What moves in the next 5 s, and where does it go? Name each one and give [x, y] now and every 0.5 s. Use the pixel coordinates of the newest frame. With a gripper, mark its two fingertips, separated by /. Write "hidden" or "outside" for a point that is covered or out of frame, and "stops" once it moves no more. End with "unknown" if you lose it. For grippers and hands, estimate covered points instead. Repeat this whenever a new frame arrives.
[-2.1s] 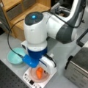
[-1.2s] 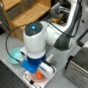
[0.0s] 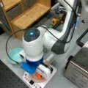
orange toy carrot: [39, 73] [39, 73] [39, 73] [39, 73] [39, 73] [39, 74] [38, 74] [38, 74] [38, 74] [39, 72] [41, 69]
gripper: [32, 68]/[42, 76] [33, 68]/[43, 75] [35, 67]/[45, 74] [35, 67]/[45, 74] [35, 67]/[45, 74] [37, 69]/[43, 74] [37, 70]/[42, 73] [37, 70]/[41, 73] [37, 70]/[41, 73] [37, 69]/[41, 72] [40, 65]/[45, 68]

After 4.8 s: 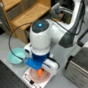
orange toy carrot: [40, 71] [42, 68] [43, 62] [43, 59] [41, 57] [41, 56] [42, 54] [43, 53] [43, 52] [43, 52] [43, 50]
gripper: [39, 67]/[43, 70] [40, 63]/[45, 67] [41, 59]/[46, 62] [41, 56]/[47, 58] [38, 54]/[44, 55] [36, 53]/[42, 53] [37, 52]/[43, 51] [37, 52]/[43, 50] [37, 52]/[42, 49] [37, 52]/[41, 49] [37, 52]/[41, 48]

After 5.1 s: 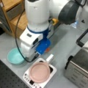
orange toy carrot: [43, 50] [47, 41] [49, 37] [46, 33] [42, 31] [42, 31] [43, 29] [43, 28] [44, 28] [44, 29] [44, 32]
gripper: [38, 50]/[42, 46] [41, 42]/[45, 38] [43, 38]/[47, 34] [41, 34]/[44, 31] [37, 32]/[40, 29] [38, 32]/[41, 30] [39, 30]/[42, 27] [40, 28]/[43, 26] [40, 28]/[43, 26] [40, 29]/[43, 27] [40, 30]/[43, 27]

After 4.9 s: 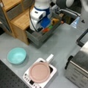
orange toy carrot: [45, 31] [42, 34] stops
gripper: [40, 29]/[43, 27] [37, 33]/[44, 27] [36, 33]/[42, 27] [35, 33]/[43, 28] [36, 33]/[46, 29] [38, 30]/[51, 29] [43, 30]/[56, 30] [49, 30]/[62, 33] [52, 30]/[65, 34] [51, 31]/[63, 36] [50, 30]/[62, 35]

